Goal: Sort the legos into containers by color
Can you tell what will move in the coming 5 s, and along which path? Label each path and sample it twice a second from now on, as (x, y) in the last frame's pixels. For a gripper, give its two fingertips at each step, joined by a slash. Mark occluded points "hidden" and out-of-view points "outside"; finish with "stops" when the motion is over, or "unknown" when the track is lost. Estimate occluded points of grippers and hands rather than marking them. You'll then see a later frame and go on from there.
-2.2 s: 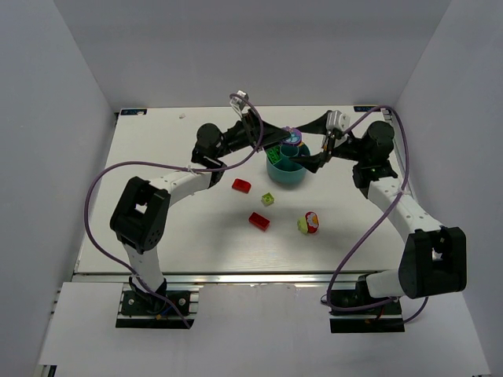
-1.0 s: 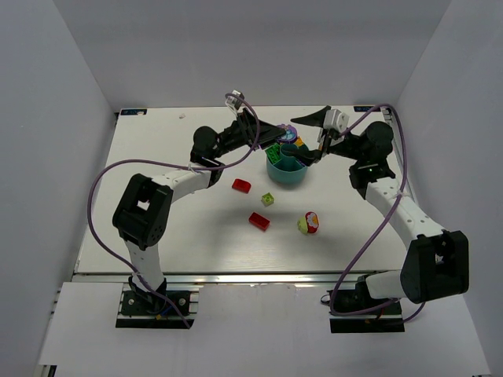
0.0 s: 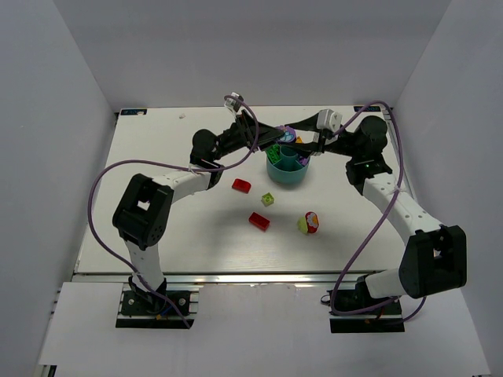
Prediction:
purple rounded lego with flower print: (285, 134) (290, 128) (302, 125) hidden hidden hidden hidden hidden (305, 158) hidden (304, 158)
robot's left gripper: (285, 134)/(283, 131) (268, 135)/(270, 126) (220, 135)/(235, 126) (210, 153)/(226, 143) (206, 155)/(222, 145) (204, 156)/(220, 146) (205, 156)/(220, 145) (204, 155)/(219, 145) (190, 164)/(204, 150) (160, 173)/(164, 168) (148, 204)/(163, 184)
robot's right gripper: (280, 141)/(284, 125) (286, 137)/(291, 123) (302, 129)/(310, 120) (306, 143)/(313, 135) (306, 151)/(312, 143) (305, 154)/(311, 146) (302, 158)/(308, 147) (298, 157)/(307, 143) (305, 148)/(314, 130) (287, 204)/(289, 188) (261, 202)/(268, 182)

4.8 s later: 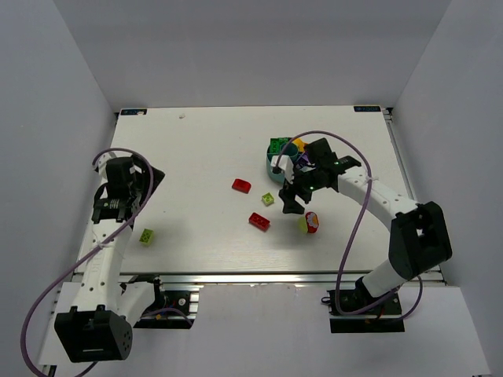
red curved lego brick: (241, 185) (241, 185) (241, 185) (241, 185) (241, 185) (239, 183) (258, 151) (265, 147) (269, 146) (273, 146) (273, 150)
robot's left gripper: (147, 192)/(161, 173) (148, 207)/(162, 186) (146, 206)/(161, 187) (147, 215)/(161, 195) (148, 216)/(161, 195) (148, 216)/(161, 195) (152, 214)/(165, 194) (154, 215)/(165, 195) (156, 217)/(168, 197) stops
robot's right gripper: (282, 212)/(287, 193) (244, 188)/(252, 168) (229, 179)/(238, 160) (237, 189)/(244, 171) (238, 190)/(243, 177) (237, 186)/(240, 179) (258, 152)/(264, 145) (263, 152)/(269, 146) (266, 151)/(273, 145) (269, 149)/(277, 143) (270, 152)/(277, 146)

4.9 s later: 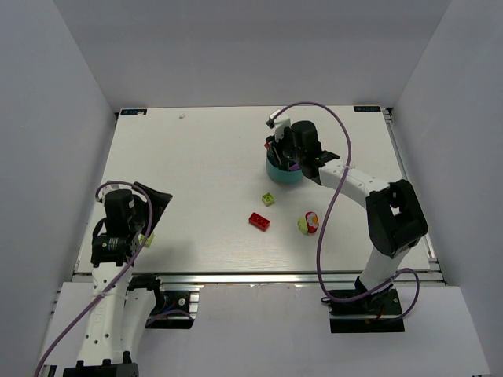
red curved lego brick: (273, 149) (274, 152) (274, 154) (276, 162) (277, 165) hidden hidden (277, 165) stops
red rectangular lego brick: (259, 221) (259, 221) (259, 221) (259, 221) (259, 221) (259, 221) (259, 221) (259, 221) (254, 203) (257, 163) (269, 152)
robot's left gripper: (158, 216)/(169, 196) (158, 216)/(170, 196) (158, 216)/(170, 197) (158, 216)/(169, 197) (165, 209)/(166, 207) (163, 216)/(171, 203) (161, 226)/(168, 212) (160, 231)/(168, 216) (159, 231)/(167, 216) (160, 228)/(167, 214) (161, 227)/(168, 212)
robot's right gripper: (269, 151)/(276, 146) (272, 154)/(279, 149) (272, 155)/(279, 149) (270, 156)/(281, 148) (265, 172)/(272, 148) (262, 226)/(263, 207) (255, 234)/(266, 215) (256, 222)/(262, 213) (247, 207)/(252, 200) (257, 156)/(263, 150) (267, 152)/(274, 147)

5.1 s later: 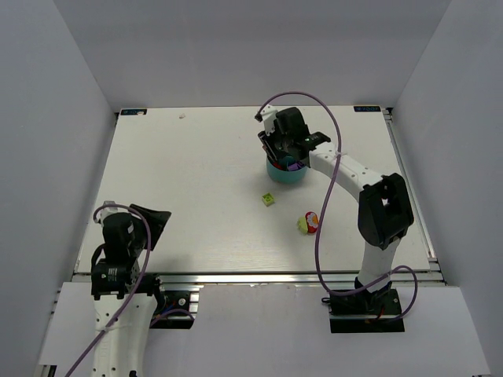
robot's left gripper: (161, 227)/(168, 212) (162, 226)/(169, 211) (162, 227)/(170, 212) (162, 227)/(170, 212) (162, 227)/(170, 213) (162, 226)/(169, 212) (170, 222)/(177, 209) (172, 224)/(179, 212) (173, 226)/(180, 213) (179, 222)/(186, 210) (192, 208)/(196, 198)
robot's right gripper: (267, 152)/(274, 147) (268, 152)/(275, 147) (268, 154)/(277, 147) (267, 157)/(278, 148) (267, 154)/(275, 146) (286, 184)/(296, 163) (332, 239)/(332, 213) (322, 233)/(320, 209) (312, 232)/(310, 210) stops

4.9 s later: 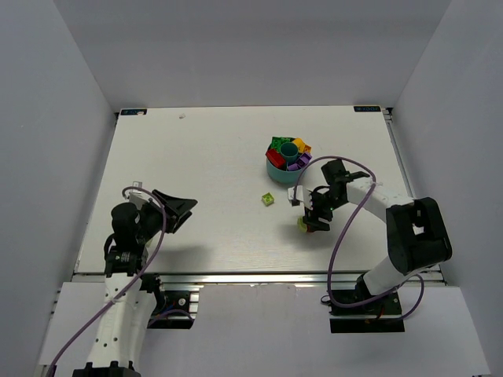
red rounded lego with flower print: (312, 222) (306, 219) (285, 207) (276, 205) (272, 206) (272, 206) (279, 207) (292, 197) (306, 188) (319, 178) (320, 178)
lime curved lego brick: (303, 225) (298, 222) (275, 209) (266, 207) (263, 209) (261, 210) (250, 203) hidden hidden hidden hidden
robot's left gripper: (190, 211)/(195, 200) (205, 208)/(209, 199) (242, 208)/(251, 201) (253, 204)/(261, 200) (257, 204)/(263, 201) (257, 205)/(262, 203) (246, 195)/(250, 193) (246, 164)/(251, 162) (274, 136)/(281, 137) (292, 127)/(299, 129) (289, 132)/(296, 135)
robot's right gripper: (309, 230)/(308, 212) (307, 227)/(306, 210) (280, 212)/(279, 193) (272, 217)/(271, 198) (268, 218)/(266, 199) (268, 219)/(267, 200) (278, 217)/(278, 198) (287, 208)/(290, 189) (304, 190)/(316, 173) (313, 184)/(327, 170) (314, 184)/(328, 171)

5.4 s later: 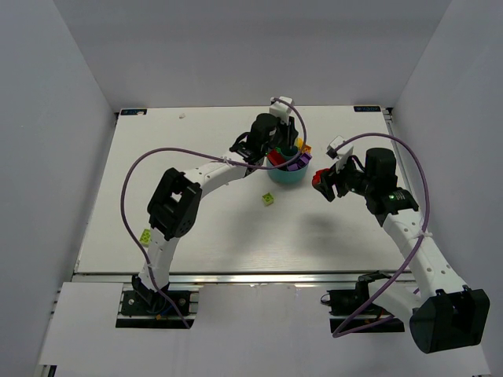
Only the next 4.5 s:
red rounded lego with flower print: (321, 178) (321, 178) (318, 179) (311, 181) (301, 183) (293, 180) (286, 168) (280, 159) (277, 157) (277, 156)
robot's left gripper: (289, 130)/(296, 132) (287, 132)/(294, 134) (286, 125)/(297, 128) (274, 145)/(289, 148) (274, 174)/(288, 173) (274, 179)/(288, 178) (221, 171)/(239, 165) (198, 191)/(215, 182) (194, 195)/(211, 185) (194, 197)/(210, 187)
robot's right gripper: (315, 184)/(328, 171) (314, 184)/(328, 170) (313, 184)/(326, 170) (306, 188)/(314, 169) (295, 195)/(299, 174) (289, 193)/(293, 173) (285, 166)/(280, 146) (283, 166)/(276, 148) (280, 166)/(272, 149) (279, 165)/(272, 148)

